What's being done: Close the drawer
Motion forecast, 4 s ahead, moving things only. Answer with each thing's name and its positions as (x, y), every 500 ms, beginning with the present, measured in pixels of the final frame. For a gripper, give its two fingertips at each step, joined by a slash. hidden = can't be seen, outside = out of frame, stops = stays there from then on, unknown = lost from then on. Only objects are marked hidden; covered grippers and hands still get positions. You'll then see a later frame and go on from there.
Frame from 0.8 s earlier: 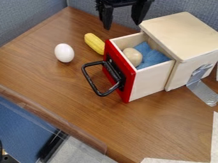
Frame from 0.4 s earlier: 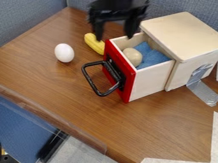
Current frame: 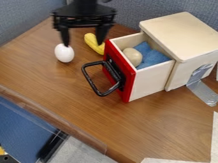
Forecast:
wooden drawer with red front: (136, 66) (136, 66) (136, 66) (136, 66) (136, 66) (136, 66) (137, 66) (148, 62) (164, 58)
beige potato: (132, 58) (132, 58) (132, 58) (132, 58) (132, 58) (132, 58) (133, 57) (144, 54) (153, 51)
blue cloth: (149, 57) (149, 57) (149, 57) (149, 57) (149, 57) (149, 57) (150, 57) (161, 54) (170, 51)
black robot gripper: (66, 47)/(100, 45) (58, 52)/(84, 59) (49, 58)/(68, 73) (34, 61)/(50, 81) (38, 67)/(54, 87) (50, 71)/(65, 91) (59, 74)/(74, 93) (71, 73)/(87, 89) (87, 71)/(104, 85)

